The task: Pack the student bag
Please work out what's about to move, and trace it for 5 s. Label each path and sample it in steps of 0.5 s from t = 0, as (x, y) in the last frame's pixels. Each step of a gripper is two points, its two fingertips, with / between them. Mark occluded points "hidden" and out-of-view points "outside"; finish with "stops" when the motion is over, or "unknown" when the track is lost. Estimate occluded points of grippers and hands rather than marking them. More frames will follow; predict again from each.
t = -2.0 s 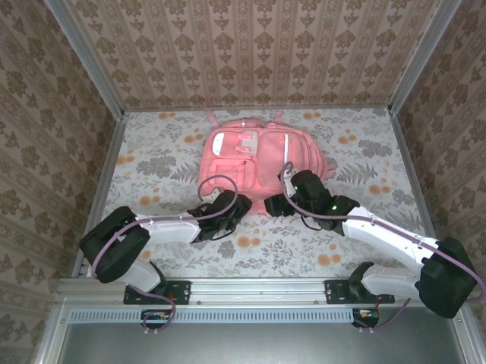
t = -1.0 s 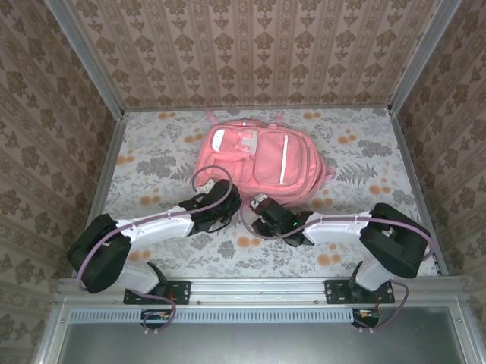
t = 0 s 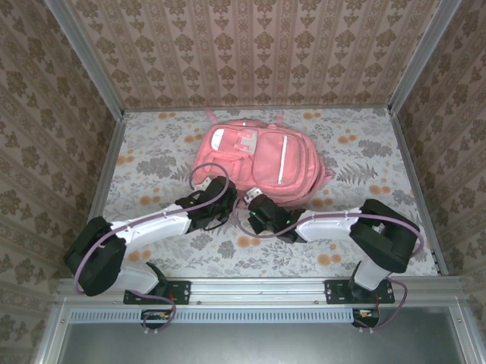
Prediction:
pink backpack: (258, 162) (246, 163) (233, 164) (228, 165) (228, 165) (228, 165) (228, 165) (228, 166) (223, 167) (217, 166) (220, 163)
robot's left gripper: (233, 199)/(234, 198) (200, 197)/(201, 196) (200, 200)/(201, 200) (214, 202)/(214, 202) (213, 201)/(213, 201) (211, 202)/(211, 202) (211, 203)/(212, 202) (211, 203)/(212, 202) (202, 203)/(202, 202) (179, 202)/(179, 202) (179, 196)/(190, 182)
robot's right gripper: (254, 211)/(255, 210) (268, 213)/(268, 213) (263, 213)/(267, 210) (240, 226)/(248, 220) (231, 221)/(242, 214) (232, 222)/(243, 214) (231, 217)/(240, 210) (232, 212)/(233, 211) (249, 211)/(249, 211) (270, 207)/(271, 206) (266, 209)/(266, 209)

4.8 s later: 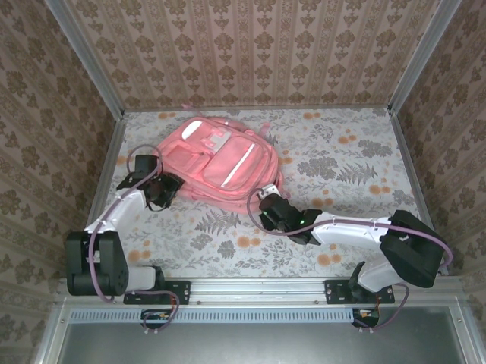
pink backpack: (219, 163) (220, 162) (225, 162) (220, 163) (213, 165) (210, 164) (209, 163) (207, 167) (205, 174) stops
robot's left gripper: (174, 196)/(181, 185) (207, 213)/(219, 201) (228, 211)/(241, 200) (225, 204)/(225, 204) (180, 203)/(180, 203) (200, 210)/(210, 199) (238, 209)/(245, 196) (241, 200)/(241, 200) (205, 215)/(205, 215) (173, 221)/(173, 221) (172, 219)/(172, 219)
robot's right gripper: (267, 208)/(267, 208) (265, 210)/(266, 210) (265, 211)/(266, 211) (266, 211)/(266, 211) (271, 197)/(271, 197) (263, 198)/(263, 197) (264, 201)/(264, 201) (263, 203)/(264, 202) (260, 203)/(260, 202) (255, 203)/(255, 202) (262, 188)/(262, 188)

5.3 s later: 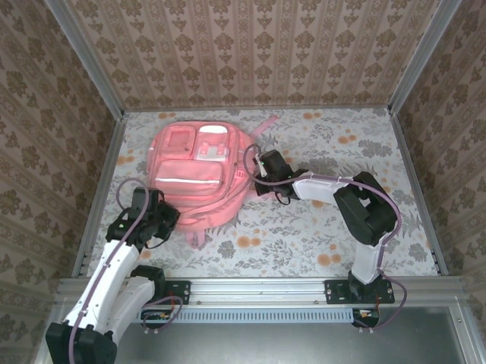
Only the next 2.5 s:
pink backpack: (200, 173) (206, 172) (210, 171) (210, 171) (213, 170) (219, 169)
robot's left gripper: (176, 216)/(176, 216) (209, 213)/(209, 213) (176, 192)/(202, 177) (119, 204)/(146, 192) (133, 179)/(160, 174) (140, 174)/(167, 171)
robot's right gripper: (260, 180)/(261, 179) (278, 158)/(294, 156) (316, 159)/(346, 161) (333, 178)/(361, 181) (333, 169)/(360, 172) (328, 169)/(354, 171)

